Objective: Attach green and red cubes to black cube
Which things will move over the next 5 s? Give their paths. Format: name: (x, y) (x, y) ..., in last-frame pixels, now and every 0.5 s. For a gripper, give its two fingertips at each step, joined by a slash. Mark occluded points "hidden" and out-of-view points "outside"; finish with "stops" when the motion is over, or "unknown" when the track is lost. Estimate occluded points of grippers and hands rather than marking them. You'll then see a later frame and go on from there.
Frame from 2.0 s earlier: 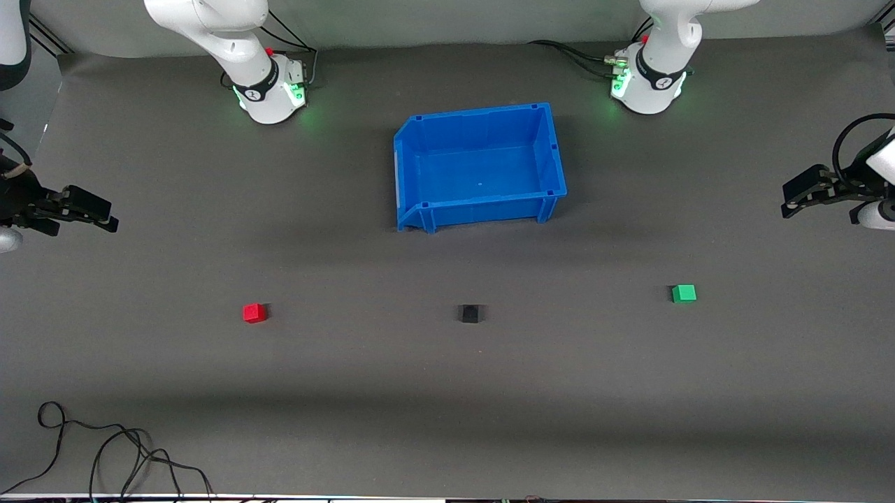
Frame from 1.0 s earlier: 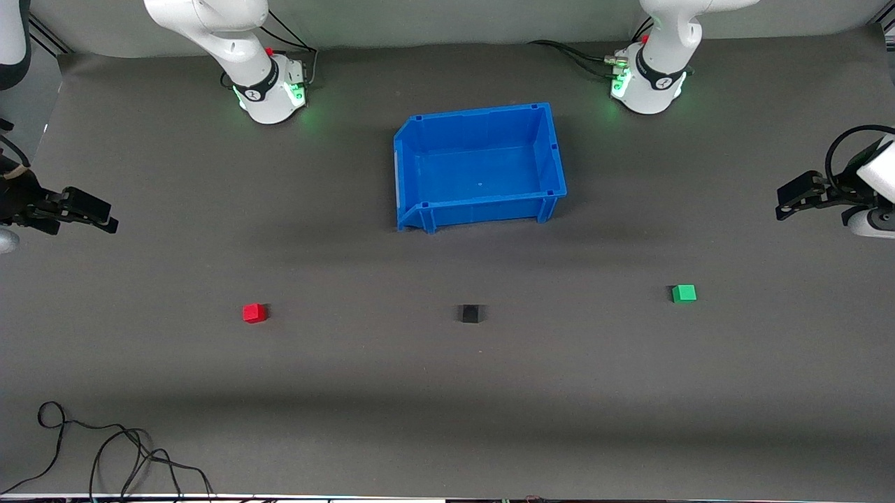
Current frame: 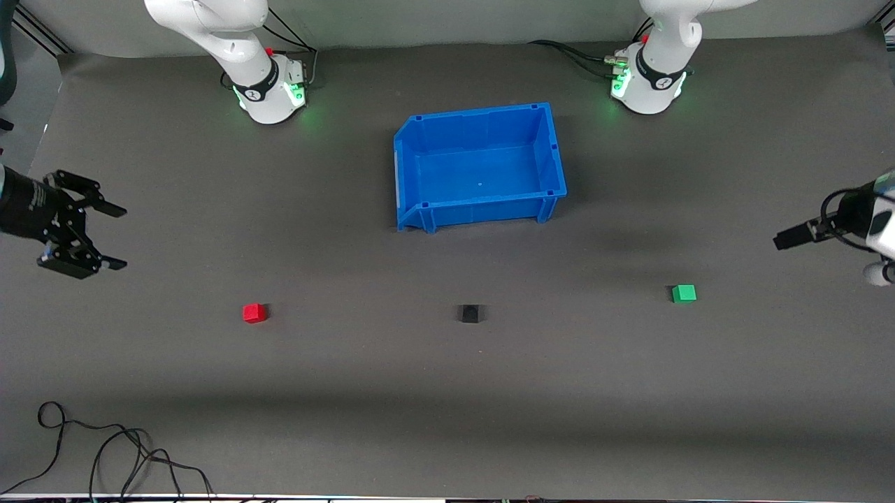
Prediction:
red cube: (255, 313) (255, 313) (255, 313) (255, 313) (255, 313) (254, 314) (253, 318) (267, 324) (311, 328) (396, 324) (432, 313)
green cube: (684, 293) (684, 293) (684, 293) (684, 293) (684, 293) (684, 294) (679, 299) (657, 307) (612, 313) (538, 316) (504, 312)
robot's left gripper: (779, 244)/(828, 229) (755, 282)/(784, 250) (728, 311)/(736, 273) (711, 317)/(708, 281) (699, 311)/(695, 278) (689, 313)/(686, 286) (686, 308)/(684, 294) (681, 317)/(679, 302) (611, 320)/(610, 305) (544, 329)/(541, 314) (502, 320)/(500, 305)
robot's right gripper: (124, 217)/(123, 265) (161, 258)/(160, 304) (209, 282)/(208, 321) (232, 295)/(231, 331) (242, 296)/(242, 331) (252, 300)/(251, 328) (251, 313)/(250, 328) (256, 325)/(256, 341) (298, 323)/(298, 339) (405, 315)/(404, 332) (435, 307)/(434, 323)

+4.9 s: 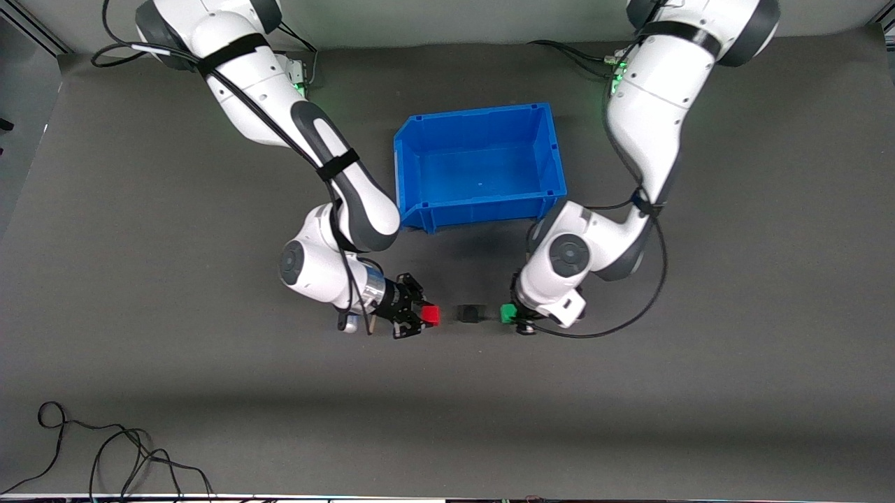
red cube: (429, 314) (438, 310) (448, 311) (453, 312) stops
green cube: (509, 313) (491, 310) stops
robot's left gripper: (513, 323)/(510, 308) (495, 320)/(493, 306) (490, 324)/(488, 309) (493, 332)/(490, 305) (532, 352)/(530, 312) (651, 336)/(666, 293) (742, 298)/(786, 277) (761, 262)/(819, 260) (764, 242)/(824, 241) (767, 228)/(827, 227) (767, 228)/(827, 227)
robot's right gripper: (430, 309)/(430, 325) (439, 304)/(438, 320) (451, 304)/(449, 319) (455, 305)/(454, 320) (460, 304)/(459, 324) (430, 303)/(434, 342) (328, 285)/(347, 323) (192, 249)/(230, 275) (88, 235)/(137, 245) (54, 229)/(108, 229) (58, 229)/(112, 227)

